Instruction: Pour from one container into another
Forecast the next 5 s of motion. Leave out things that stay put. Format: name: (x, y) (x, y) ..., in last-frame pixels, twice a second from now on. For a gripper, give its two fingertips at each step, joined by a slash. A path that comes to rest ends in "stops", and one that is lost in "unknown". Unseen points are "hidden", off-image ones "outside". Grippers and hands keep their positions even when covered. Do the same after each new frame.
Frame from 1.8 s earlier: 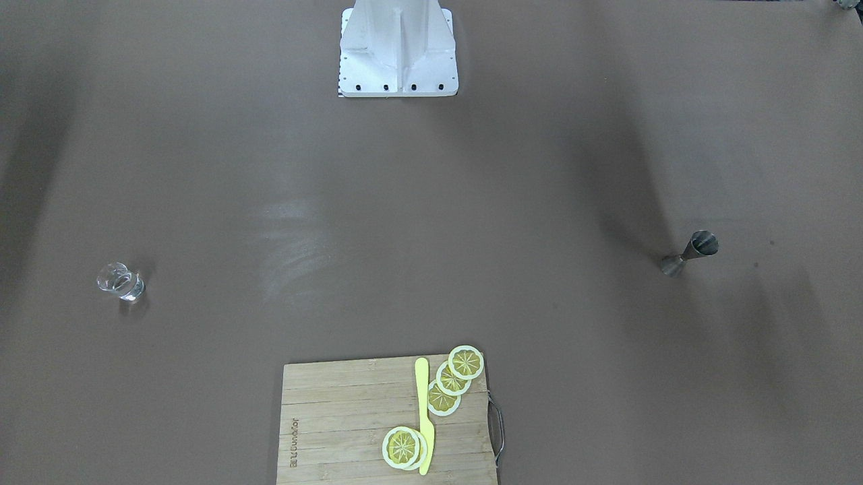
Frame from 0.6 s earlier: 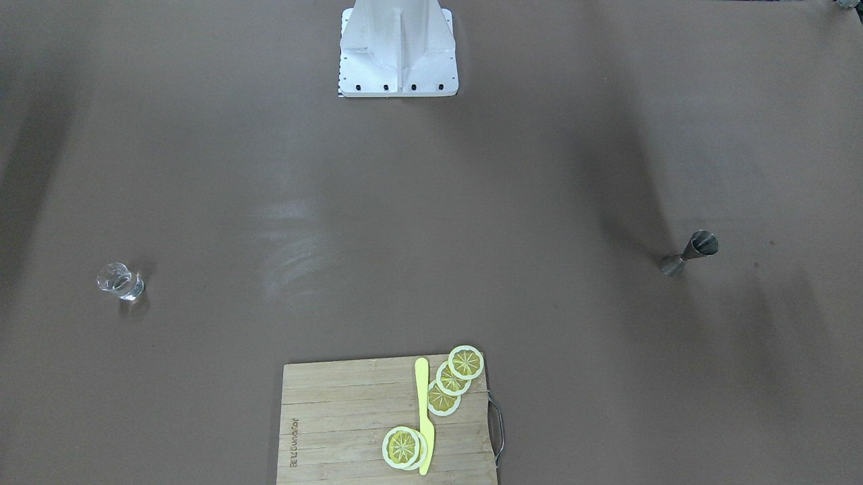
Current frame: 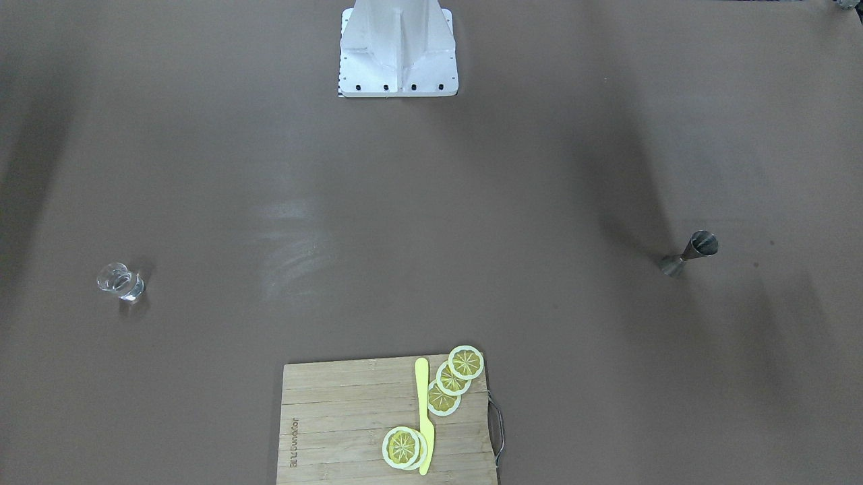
robot's left gripper: outside outside outside outside/(842, 114) (781, 88)/(744, 99) (738, 80)/(700, 90) (716, 103)/(679, 110) (715, 123)/(677, 128) (709, 146)/(668, 147) (705, 170)/(663, 170) (694, 187)/(648, 188)
robot's right gripper: outside outside outside outside outside outside outside outside outside (11, 197)/outside (24, 206)/outside

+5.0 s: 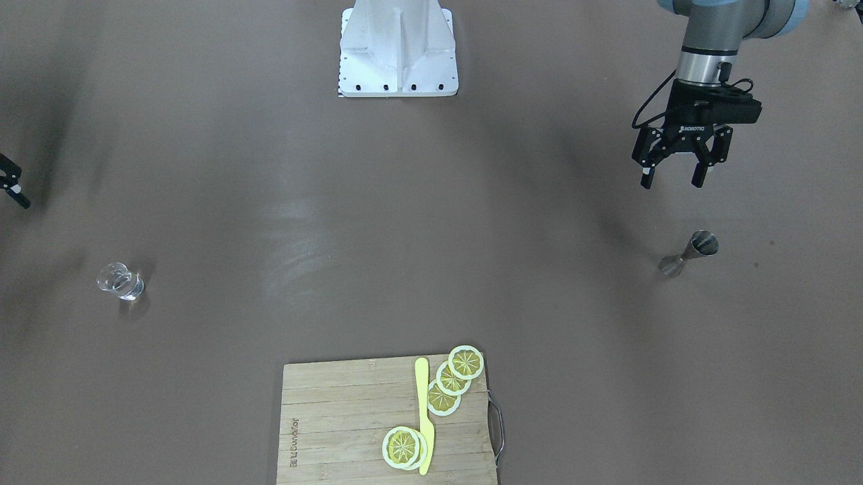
robot's left gripper: (694, 187)/(648, 188) (684, 188)/(636, 190) (688, 186)/(643, 192) (693, 192)/(653, 201) (696, 201)/(656, 211) (700, 211)/(659, 222) (700, 219)/(658, 230) (701, 230)/(659, 243) (703, 235)/(661, 249) (705, 239)/(664, 253) (703, 244)/(662, 258)
robot's right gripper: (24, 206)/outside (29, 213)/outside (25, 216)/outside (33, 224)/outside (38, 229)/outside (54, 239)/outside (61, 229)/(0, 261) (62, 219)/(7, 252) (87, 210)/(42, 246) (95, 215)/(52, 254) (93, 233)/(50, 273)

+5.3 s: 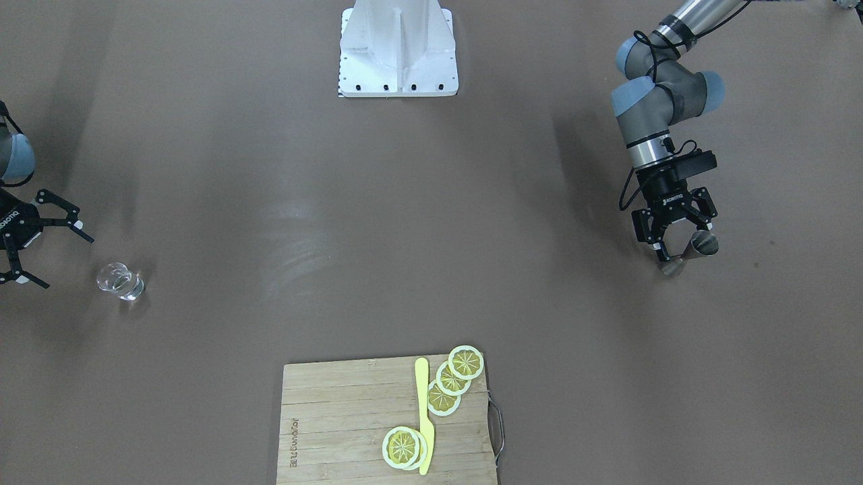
steel double-cone jigger: (689, 253) (689, 253) (689, 253) (689, 253) (689, 253) (689, 253) (691, 254) (694, 254) (696, 255) (660, 259) (625, 262)
robot's left gripper: (706, 245)/(667, 261) (710, 250)/(671, 266) (707, 253)/(668, 269) (709, 254)/(670, 270) (702, 257)/(668, 270) (696, 262)/(676, 271) (698, 266)/(684, 272) (696, 268)/(687, 272) (701, 271)/(691, 274) (672, 276)/(661, 278) (627, 285)/(614, 286)
robot's right gripper: (90, 243)/(48, 284) (99, 246)/(60, 289) (106, 255)/(70, 298) (112, 262)/(77, 306) (118, 262)/(84, 306) (123, 261)/(90, 304) (129, 263)/(96, 306) (135, 263)/(103, 306) (137, 266)/(109, 303) stops

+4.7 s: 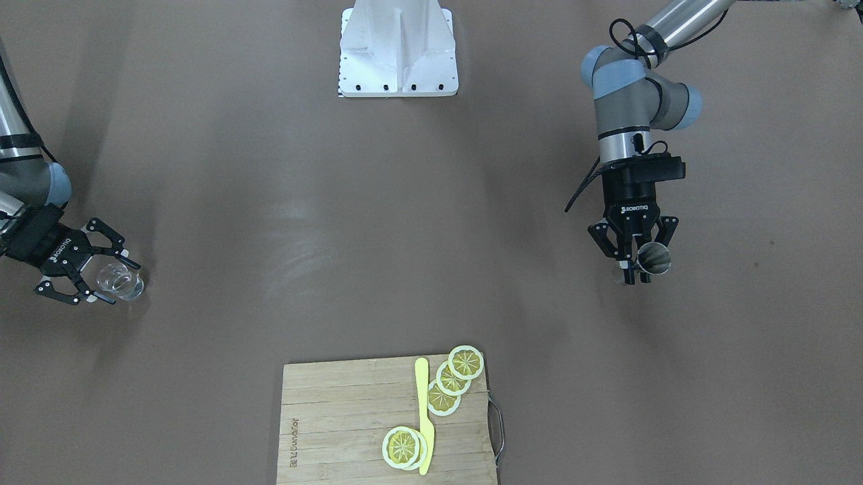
small clear glass cup: (121, 282) (120, 282) (119, 282) (117, 283) (125, 279) (134, 274) (142, 270) (134, 268) (124, 267) (121, 264) (126, 258)
steel double-cone jigger: (645, 261) (611, 263) (576, 265) (542, 267) (510, 255) (477, 243) (444, 230) (424, 211) (406, 192) (395, 179) (394, 176)
robot's left gripper: (649, 282)/(636, 283) (612, 287)/(598, 287) (582, 295)/(568, 295) (547, 291)/(533, 289) (525, 286)/(512, 283) (491, 275)/(479, 269) (446, 255)/(436, 247) (398, 210)/(392, 201) (389, 203)/(384, 194) (391, 199)/(386, 190) (389, 195)/(384, 186)
robot's right gripper: (136, 269)/(113, 301) (135, 274)/(116, 300) (134, 276)/(116, 299) (134, 276)/(116, 300) (147, 275)/(128, 300) (168, 266)/(149, 293) (164, 263)/(144, 289) (144, 264)/(123, 291) (137, 262)/(117, 289) (142, 257)/(123, 285) (141, 250)/(123, 278)

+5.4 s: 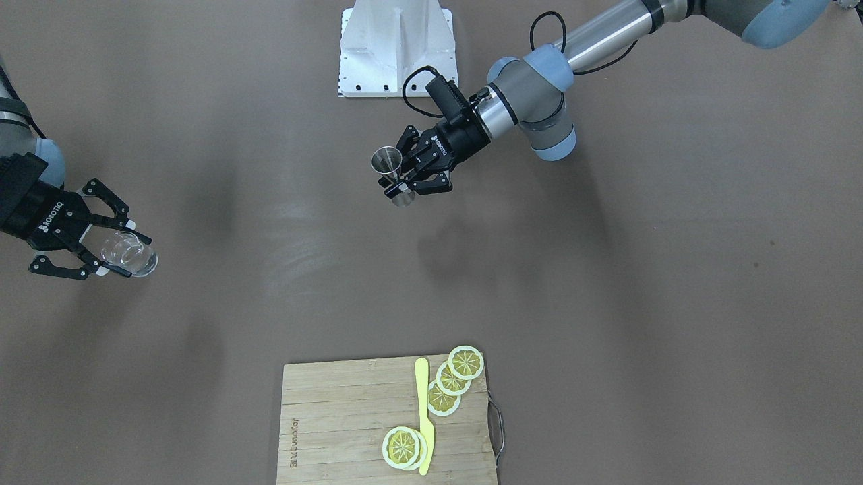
small clear glass cup: (129, 253) (136, 246) (145, 237) (184, 218) (223, 199) (255, 179) (282, 158) (300, 148) (312, 145) (317, 146) (323, 147)
robot's right gripper: (148, 246)/(130, 275) (154, 239)/(135, 269) (170, 230)/(149, 260) (210, 212)/(190, 240) (249, 191)/(237, 217) (287, 165)/(282, 190) (297, 146)/(292, 171) (312, 140)/(307, 166) (321, 142)/(316, 168) (326, 144)/(320, 170) (334, 145)/(329, 170)

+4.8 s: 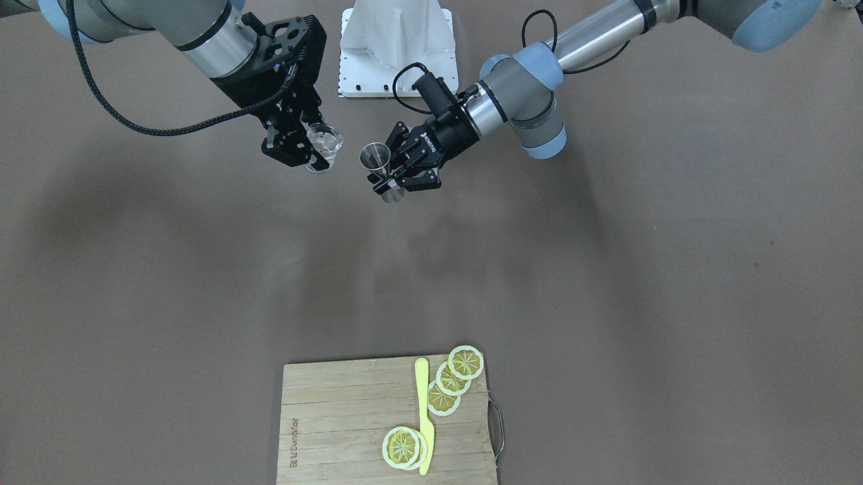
small clear glass cup: (321, 147) (329, 146) (335, 145) (338, 145) (341, 146) stops
robot's right gripper: (331, 145)/(326, 170) (339, 144)/(335, 169) (343, 144)/(338, 169) (345, 144)/(340, 169) (347, 145)/(342, 170) (345, 148)/(340, 173) (346, 149)/(340, 174) (349, 148)/(345, 172) stops

